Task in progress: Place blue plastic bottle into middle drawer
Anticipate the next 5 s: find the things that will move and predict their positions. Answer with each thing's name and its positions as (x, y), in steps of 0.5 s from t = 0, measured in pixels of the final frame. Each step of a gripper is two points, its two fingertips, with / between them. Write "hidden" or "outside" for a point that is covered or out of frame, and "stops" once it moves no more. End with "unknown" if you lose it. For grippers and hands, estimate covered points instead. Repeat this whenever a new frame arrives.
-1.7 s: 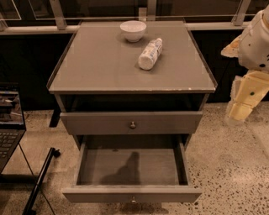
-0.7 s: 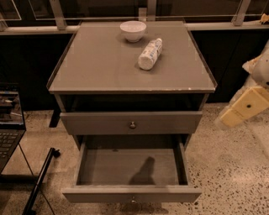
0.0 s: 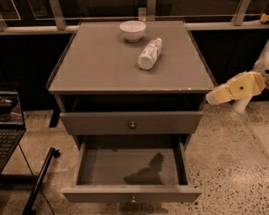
robot gripper with yellow fingers: (208, 99)/(258, 73) (208, 95)/(260, 75) (195, 81)/(247, 67) (177, 64)/(226, 57) (163, 57)/(208, 52) (160, 56)/(202, 51) (157, 53)/(199, 50) (152, 48)/(194, 48) (140, 40)/(183, 43) (136, 42)/(177, 45) (132, 46)/(173, 47)

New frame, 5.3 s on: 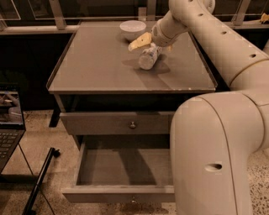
clear plastic bottle with blue and white label: (150, 54) (150, 54) (149, 53) (148, 53) (148, 52) (150, 52) (155, 50) (156, 58) (157, 61) (150, 70) (146, 89)
robot gripper with yellow fingers: (129, 48)/(170, 50) (129, 51)/(166, 51) (135, 55)/(160, 53) (139, 56)/(158, 53) (140, 56)/(158, 52) (142, 55)/(160, 52) (145, 54)/(164, 50) (145, 62)/(163, 57) (146, 65)/(163, 59) (140, 75)/(156, 68) (137, 94)/(152, 86)

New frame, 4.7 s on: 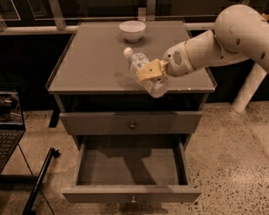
clear plastic bottle with blue and white label: (147, 73) (145, 97) (149, 113) (157, 127) (159, 130) (160, 131) (161, 145) (163, 158) (162, 163) (160, 166) (158, 164)
robot gripper with yellow fingers: (138, 78)/(154, 71) (136, 102)/(152, 93) (140, 119)/(154, 110) (147, 133)/(160, 124) (149, 135)/(161, 127) (149, 136)/(162, 128) (151, 148)/(162, 140) (153, 159)/(164, 152) (154, 163)/(164, 157) (153, 165)/(164, 160) (151, 163)/(163, 159)

